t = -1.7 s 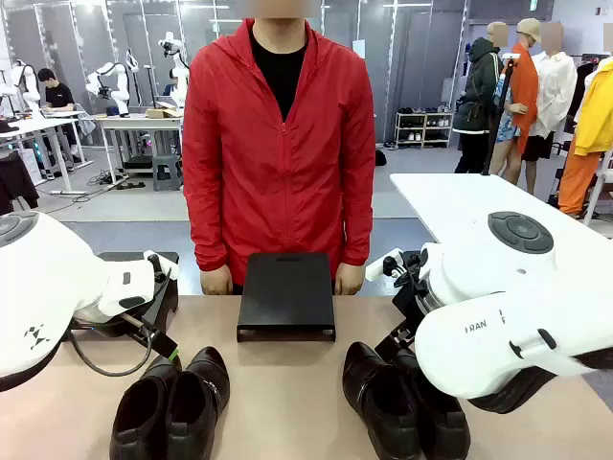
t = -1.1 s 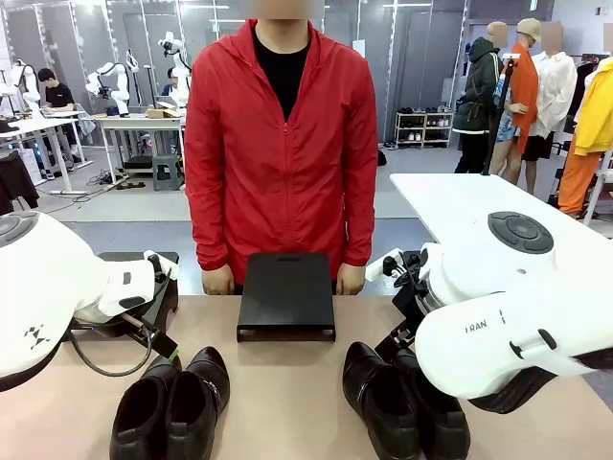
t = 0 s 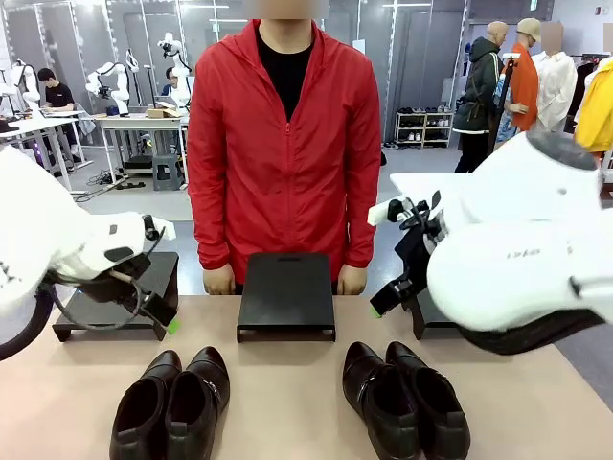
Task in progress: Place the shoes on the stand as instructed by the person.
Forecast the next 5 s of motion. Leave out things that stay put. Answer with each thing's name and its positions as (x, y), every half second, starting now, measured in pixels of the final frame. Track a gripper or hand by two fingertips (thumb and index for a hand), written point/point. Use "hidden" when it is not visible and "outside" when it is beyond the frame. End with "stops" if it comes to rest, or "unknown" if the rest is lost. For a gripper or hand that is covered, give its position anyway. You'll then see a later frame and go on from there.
hand on the left: (233, 292)/(225, 300) (233, 292)/(226, 299) (235, 291)/(227, 299) (238, 290)/(232, 298) (239, 288)/(234, 295) (227, 232)/(220, 236) (197, 86)/(180, 83) (185, 227)/(155, 243) (177, 235)/(147, 253) (176, 232)/(146, 250) (175, 228)/(146, 246)
hand on the right: (339, 292)/(347, 298) (340, 292)/(347, 298) (341, 292)/(348, 298) (346, 293)/(353, 297) (354, 293)/(361, 299) (362, 293)/(368, 302) (357, 293)/(363, 301) (342, 286)/(348, 290) (333, 282)/(340, 286) stops
robot's left gripper: (173, 327)/(141, 310) (125, 264)/(107, 274) outside outside outside outside outside outside outside outside outside
robot's right gripper: (411, 292)/(375, 312) (449, 281)/(421, 274) (582, 284)/(587, 254) outside outside stops

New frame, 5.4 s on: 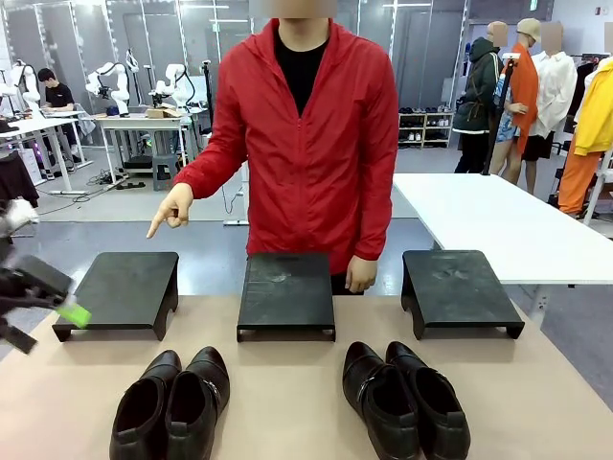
pair of black dress shoes: (170, 406) (170, 406) (170, 406) (170, 406) (170, 406) (170, 406) (170, 406) (168, 404) (137, 377) (86, 334) (55, 311)
hand on the left: (179, 221)/(148, 238) (189, 216)/(158, 230) (193, 215)/(162, 229) stops
hand on the right: (347, 287)/(352, 292) (364, 290)/(370, 295) stops
robot's left gripper: (80, 321)/(32, 344) (142, 370)/(86, 377) (165, 384)/(110, 388) (177, 397)/(122, 403) (187, 408)/(132, 413) (181, 419)/(146, 422) (166, 421)/(165, 421) (169, 417)/(165, 418) (146, 371)/(142, 371) (70, 322)/(66, 322) (31, 310)/(27, 311)

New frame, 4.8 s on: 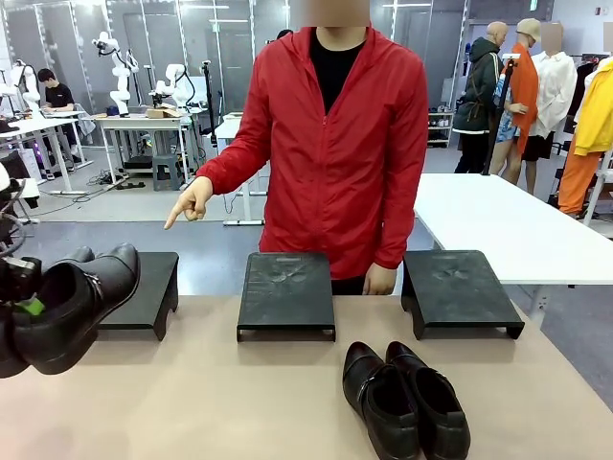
pair of black dress shoes: (56, 309) (53, 314) (58, 315) (80, 288) (103, 267) (110, 261) (113, 265) (117, 269) (121, 273) (121, 279) (121, 279)
hand on the left: (195, 214)/(166, 229) (194, 213)/(164, 228) (192, 212)/(161, 226) (193, 211)/(163, 225) (196, 206)/(165, 221) (196, 205)/(166, 219) (192, 201)/(160, 215) (188, 202)/(155, 217) (186, 206)/(159, 222) (208, 216)/(192, 229) (266, 248)/(258, 255)
hand on the right: (364, 293)/(371, 299) (363, 293)/(369, 298) (361, 292)/(368, 298) (361, 291)/(368, 296) (360, 289)/(367, 294) (360, 289)/(367, 294) (355, 291)/(362, 296) (351, 291)/(358, 297) (351, 292)/(357, 298) (355, 291)/(362, 297) (357, 291)/(365, 296)
robot's left gripper: (36, 311)/(32, 311) (32, 317)/(28, 317) (34, 322)/(30, 322) (66, 293)/(63, 293) (91, 271)/(88, 270) (100, 265)/(97, 265) (104, 270)/(101, 270) (107, 274)/(105, 274) (118, 274)/(103, 273) (126, 267)/(90, 265) (125, 266)/(88, 264)

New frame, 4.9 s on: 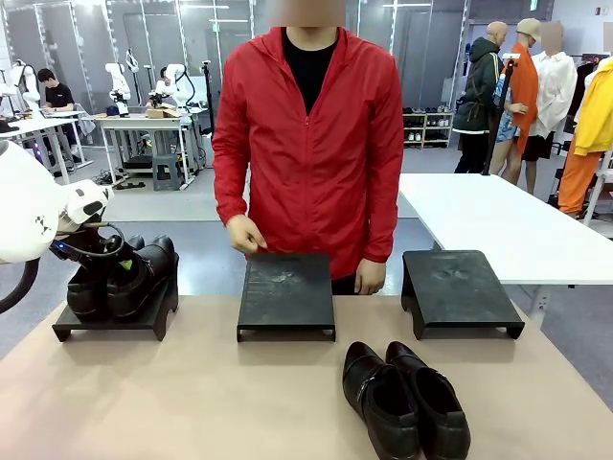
hand on the left: (265, 246)/(257, 253) (271, 254)/(263, 262) (277, 262)/(269, 271) (278, 270)/(271, 281) (261, 279)/(254, 289) (245, 287)/(238, 298) (229, 293)/(222, 304) (219, 295)/(211, 306) stops
hand on the right: (355, 291)/(363, 296) (364, 289)/(371, 294) (372, 287)/(379, 293) (378, 284)/(384, 290) (371, 278)/(378, 283) (364, 272)/(373, 276) (375, 188)/(385, 183) (392, 127)/(409, 123) (384, 214)/(414, 228) (383, 213)/(415, 224) (380, 214)/(411, 229)
robot's left gripper: (126, 265)/(90, 263) (127, 266)/(90, 264) (127, 266)/(90, 264) (127, 256)/(89, 256) (63, 245)/(30, 260) outside outside outside stops

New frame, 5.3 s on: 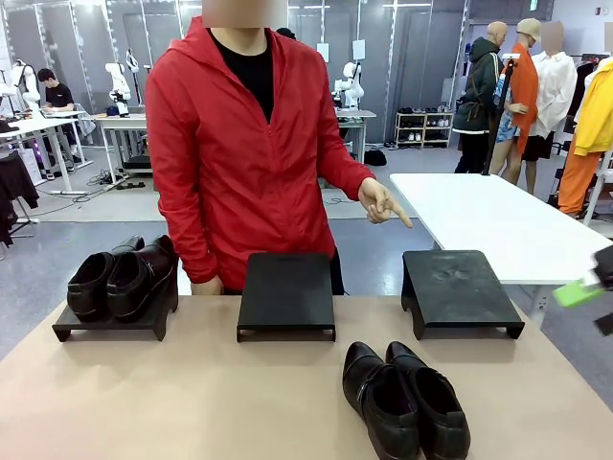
pair of black dress shoes: (407, 402) (407, 402) (407, 402) (407, 402) (407, 402) (407, 402) (407, 401) (406, 399) (438, 374) (509, 323) (547, 312)
hand on the left: (221, 294)/(213, 305) (244, 291)/(238, 302) (250, 288)/(244, 298) (254, 285)/(250, 295) (256, 284)/(251, 293) (254, 284)/(249, 294) stops
hand on the right: (380, 211)/(412, 227) (382, 209)/(415, 228) (384, 208)/(416, 227) (387, 208)/(418, 227) (390, 207)/(421, 226) (392, 206)/(423, 226) (390, 206)/(421, 227) (388, 206)/(419, 227) (386, 205)/(417, 226) stops
robot's right gripper: (598, 329)/(560, 299) (526, 342)/(475, 330) (490, 363)/(440, 359) (450, 378)/(400, 379) (432, 391)/(384, 392) (419, 405)/(390, 408) (414, 405)/(395, 407) (409, 404)/(405, 404) (435, 365)/(431, 365) (523, 322)/(518, 322) (563, 309)/(559, 309)

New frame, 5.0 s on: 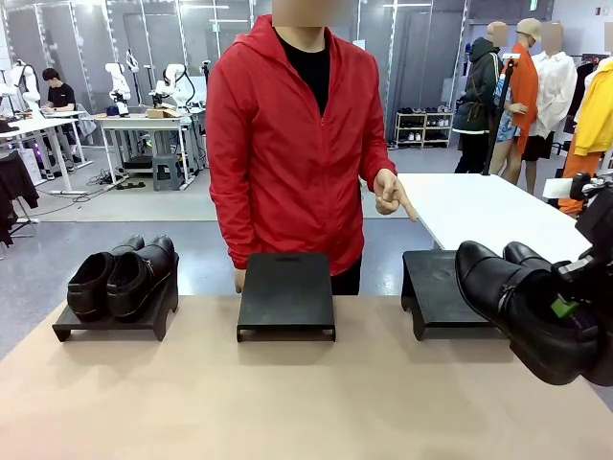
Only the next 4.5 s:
pair of black dress shoes: (547, 312) (541, 306) (535, 299) (499, 276) (474, 264) (468, 268) (462, 271) (458, 273) stops
hand on the left: (250, 286)/(245, 295) (250, 286)/(245, 295) (250, 286)/(245, 295) (250, 286)/(245, 295) (250, 286)/(245, 295) (251, 286)/(246, 295) (252, 286)/(247, 295) (257, 283)/(252, 293) (270, 276)/(264, 287) (280, 270)/(273, 282)
hand on the right: (385, 201)/(416, 220) (385, 200)/(416, 219) (385, 199)/(416, 218) (383, 193)/(416, 215) (382, 189)/(417, 213) (382, 190)/(417, 215) (382, 191)/(417, 216) (381, 205)/(411, 226) (379, 237)/(397, 249) (376, 264)/(385, 268)
robot's right gripper: (563, 309)/(559, 309) (561, 320)/(557, 320) (544, 296)/(540, 296) (500, 265)/(497, 265) (476, 267)/(473, 267) (471, 270)/(468, 270) (465, 273)/(462, 273) (477, 272)/(450, 270) (479, 269)/(446, 268) (480, 267)/(444, 266)

